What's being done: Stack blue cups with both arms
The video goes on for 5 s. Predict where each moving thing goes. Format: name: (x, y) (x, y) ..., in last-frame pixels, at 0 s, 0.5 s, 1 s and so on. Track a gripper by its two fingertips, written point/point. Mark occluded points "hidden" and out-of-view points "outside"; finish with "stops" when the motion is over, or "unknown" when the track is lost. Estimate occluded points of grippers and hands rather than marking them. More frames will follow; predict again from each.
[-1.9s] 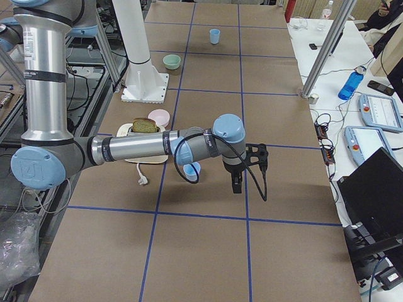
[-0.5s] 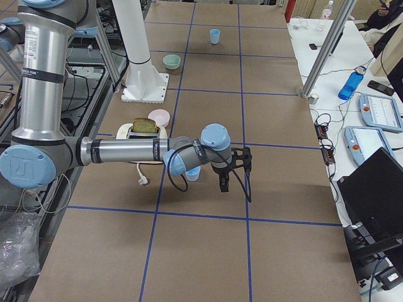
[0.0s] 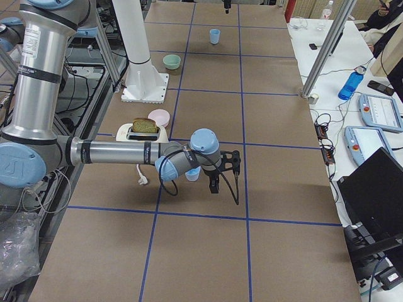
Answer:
light blue cup: (215, 36) (215, 36) (215, 36) (215, 36) (215, 37) (216, 37) (218, 36) (221, 35) (223, 35) (222, 39) (222, 43)
robot's left gripper: (225, 13)/(223, 17) (220, 20)/(218, 25) (217, 27)/(214, 32) (215, 30)/(212, 35) (214, 34)/(212, 37) (214, 37)/(214, 37) (215, 36)/(215, 36) (221, 32)/(221, 32) (221, 35)/(221, 35) (220, 38)/(220, 38) (220, 41)/(220, 42)
robot's right gripper: (216, 169)/(216, 189) (212, 169)/(211, 188) (212, 167)/(211, 187) (212, 167)/(211, 186) (212, 167)/(211, 186) (212, 167)/(211, 186) (209, 166)/(209, 185) (205, 166)/(205, 184) (198, 166)/(197, 184) (192, 168)/(192, 186) (194, 168)/(194, 186)

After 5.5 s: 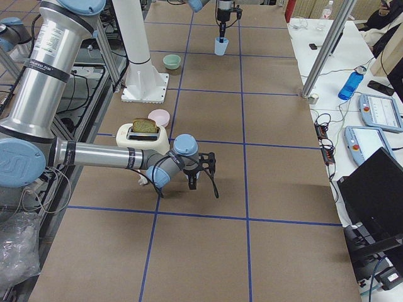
light blue cup: (221, 47) (221, 50) (221, 53) (222, 57) (221, 66) (219, 73) (217, 79) (215, 83) stops
light blue cup: (192, 172) (195, 169) (199, 166) (202, 164) (220, 147) (231, 138) (237, 132) (242, 127) (243, 126) (245, 115) (248, 97)
robot's left gripper: (219, 45)/(219, 45) (219, 46)/(219, 46) (220, 48)/(220, 48) (220, 55)/(220, 55) (220, 65)/(220, 65) (216, 74)/(216, 74) (214, 78)/(214, 79) (214, 81)/(214, 81) (213, 82)/(213, 82) (214, 76)/(214, 81) (224, 57)/(223, 62)
robot's right gripper: (194, 169)/(194, 186) (193, 175)/(193, 183) (194, 176)/(194, 177) (203, 168)/(203, 169) (222, 151)/(221, 152) (234, 139)/(234, 140) (239, 134)/(239, 135) (241, 132)/(241, 133) (242, 131)/(242, 132) (245, 125)/(245, 126) (248, 100)/(248, 101)

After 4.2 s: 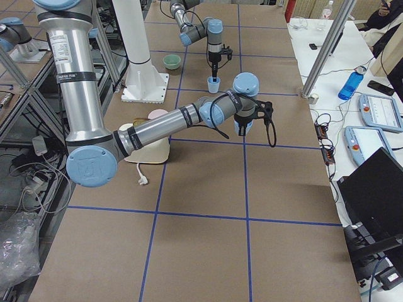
light blue cup: (243, 125) (247, 107) (245, 90) (238, 78) (233, 74) (229, 70) (225, 70) (219, 71) (214, 73) stops
robot's left gripper: (213, 81)/(213, 83) (218, 68)/(217, 74) (229, 48)/(228, 53) (237, 33)/(234, 37) (238, 24)/(234, 28) (238, 19)/(233, 24) (240, 10)/(236, 15) (241, 3)/(237, 7) stops
robot's right gripper: (242, 130)/(242, 131) (249, 112)/(249, 113) (244, 93)/(244, 94) (235, 80)/(234, 81) (228, 74)/(228, 74) (227, 72)/(227, 72) (222, 71)/(222, 72) (216, 73)/(215, 73) stops

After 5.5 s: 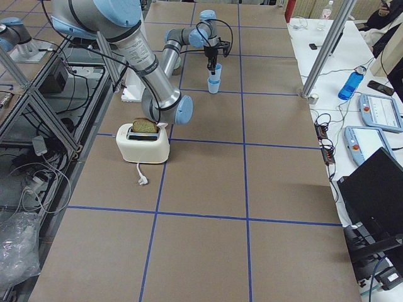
light blue cup: (215, 73) (215, 74) (216, 75) (216, 76) (214, 82) stops
robot's left gripper: (240, 2)/(236, 6) (240, 3)/(236, 6) (240, 3)/(236, 7) (240, 3)/(236, 7) (240, 3)/(236, 7) (240, 3)/(236, 7) (240, 3)/(236, 7) (240, 1)/(237, 6) outside outside outside
robot's right gripper: (214, 75)/(213, 75) (215, 76)/(215, 76) (215, 77)/(215, 77) (215, 78)/(214, 78) (215, 76)/(215, 78) (221, 68)/(219, 77) (242, 72)/(242, 83) (257, 104)/(260, 118) (270, 155)/(275, 175) (270, 175)/(275, 197) (267, 177)/(272, 199)

